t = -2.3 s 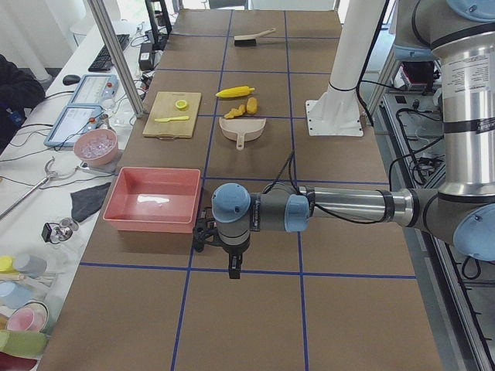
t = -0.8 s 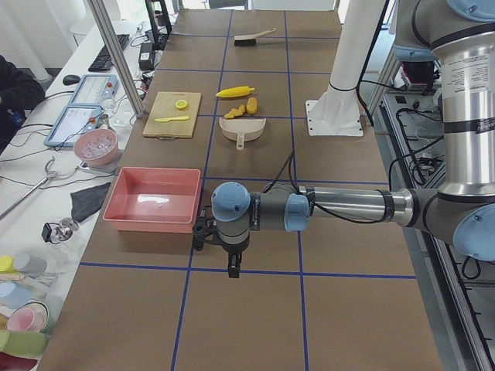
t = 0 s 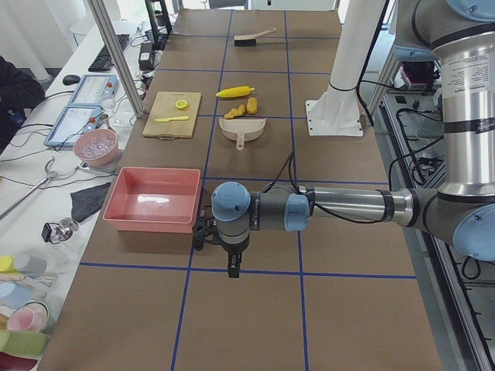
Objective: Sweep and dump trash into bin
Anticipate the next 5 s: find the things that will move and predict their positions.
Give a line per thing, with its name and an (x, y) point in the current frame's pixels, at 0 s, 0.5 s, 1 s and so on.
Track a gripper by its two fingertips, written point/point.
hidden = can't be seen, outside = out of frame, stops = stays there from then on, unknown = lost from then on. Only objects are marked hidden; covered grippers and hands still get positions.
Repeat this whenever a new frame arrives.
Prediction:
hand brush with black bristles: (251, 38) (251, 38) (251, 38) (251, 38) (251, 38) (251, 38) (251, 38) (251, 38) (250, 38) (249, 40) (248, 52)
robot's left gripper: (235, 271)/(238, 243) (235, 270)/(238, 242) (231, 262)/(235, 235) (214, 223)/(224, 200) (197, 154)/(214, 140) (202, 129)/(221, 119) (213, 117)/(232, 109) (222, 108)/(241, 102) (223, 111)/(243, 109) (228, 117)/(248, 118) (233, 115)/(253, 116)
robot's right gripper: (270, 6)/outside (269, 11)/(269, 4) (269, 16)/(269, 9) (268, 24)/(269, 17) (268, 30)/(269, 23) (269, 35)/(268, 28) (269, 37)/(268, 30) (270, 38)/(269, 33) (271, 36)/(270, 34) (270, 39)/(270, 37) (267, 51)/(266, 49)

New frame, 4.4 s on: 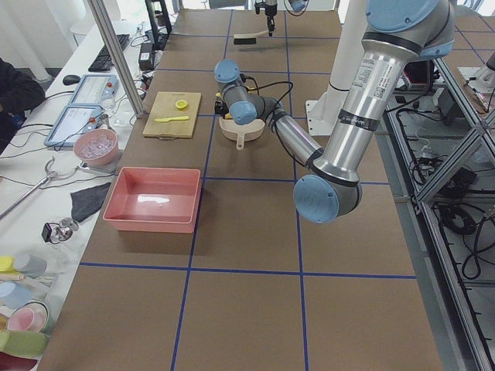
hand brush with black bristles: (250, 37) (248, 49) (247, 61) (245, 72) (248, 81) (250, 88) (250, 90) (250, 92) (249, 93) (248, 94) (251, 97)
yellow corn cob: (235, 92) (235, 92) (235, 92) (235, 92) (234, 97) (234, 101) (234, 102) (234, 103) (234, 103) (234, 104) (234, 107)
robot's left gripper: (226, 117)/(246, 118) (234, 115)/(254, 115) (233, 122)/(252, 122) (227, 133)/(246, 133) (227, 134)/(246, 134) (229, 138)/(247, 138) (229, 140)/(247, 140) (230, 138)/(248, 137) stops
robot's right gripper: (270, 37)/(270, 35) (268, 47)/(267, 45) (265, 59)/(264, 57) (267, 69)/(266, 67) (270, 77)/(269, 75) (273, 84)/(272, 82) (273, 86)/(272, 83) (274, 87)/(273, 85) (270, 86)/(269, 84) (272, 91)/(270, 89) (276, 98)/(275, 95)

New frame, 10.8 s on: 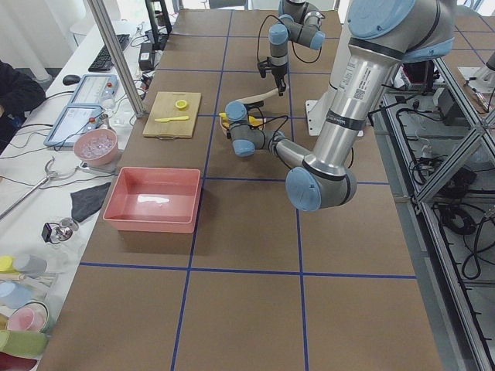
hand brush with black bristles: (256, 100) (248, 83) (240, 65) (241, 51) (245, 44) (248, 43) stops
beige dustpan: (242, 130) (242, 130) (242, 130) (242, 130) (241, 127) (239, 121) (238, 114) (237, 106) (216, 104) (193, 102) (173, 102)
yellow corn cob: (237, 118) (237, 118) (237, 118) (237, 118) (237, 114) (235, 108) (234, 102) (232, 95) (210, 93) (186, 91) (165, 92)
knobbly ginger root: (234, 124) (234, 124) (234, 124) (234, 124) hidden hidden hidden (229, 106) (207, 107) (184, 108) (164, 112)
yellow-brown potato: (255, 123) (255, 123) (255, 123) (255, 123) (254, 121) (253, 117) (252, 112) (251, 106) (230, 105) (207, 103) (187, 103)
robot's left gripper: (236, 138)/(254, 137) (237, 138)/(253, 137) (238, 138)/(251, 137) (237, 138)/(250, 138) (238, 138)/(246, 138) (239, 137)/(245, 137) (239, 134)/(245, 133) (236, 123)/(243, 123) (221, 113)/(228, 112) (193, 105)/(200, 103) (184, 123)/(191, 119)
robot's right gripper: (280, 95)/(278, 92) (268, 83)/(267, 80) (261, 64)/(261, 61) (261, 50)/(261, 47) (266, 44)/(266, 42) (268, 44)/(268, 42) (268, 44)/(268, 42) (268, 44)/(268, 42) (268, 44)/(268, 42) (268, 45)/(268, 42) (268, 45)/(268, 38)

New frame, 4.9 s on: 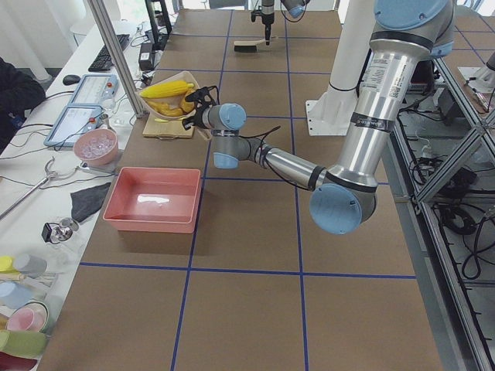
beige dustpan: (174, 100) (165, 113) (168, 119) (172, 123) (175, 127) (174, 132) (172, 137) (174, 134) (178, 125) (179, 111) (191, 108)
yellow corn cob: (166, 89) (157, 108) (157, 120) (159, 131) (161, 142) (162, 173) (162, 203) (162, 217) stops
knobbly ginger root: (165, 109) (161, 127) (166, 135) (171, 142) (176, 149) (172, 165) (167, 181) (160, 192) (152, 196) stops
yellow-brown potato: (188, 102) (181, 112) (183, 116) (185, 120) (187, 125) (169, 150) (151, 174) (141, 186) stops
robot's left gripper: (185, 120)/(191, 117) (183, 134)/(188, 128) (197, 138)/(200, 130) (200, 135)/(201, 127) (202, 132)/(202, 123) (200, 133)/(197, 125) (200, 131)/(196, 123) (203, 130)/(199, 122) (206, 127)/(205, 119) (204, 127)/(207, 119) (204, 125)/(211, 120)
robot's right gripper: (267, 45)/(268, 39) (269, 38)/(270, 33) (275, 22)/(275, 16) (274, 6)/outside outside stops

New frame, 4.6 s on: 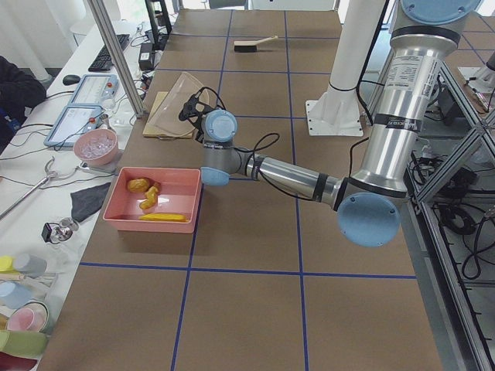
beige dustpan: (179, 107) (197, 109) (215, 111) (233, 113) (236, 121) (237, 129) (243, 129) (248, 129) stops
robot's left gripper: (203, 127)/(208, 120) (203, 124)/(211, 121) (216, 127)/(223, 126) (229, 129)/(236, 130) (233, 140)/(240, 142) (234, 141)/(241, 141) (240, 141)/(247, 140) (247, 138)/(253, 138) stops

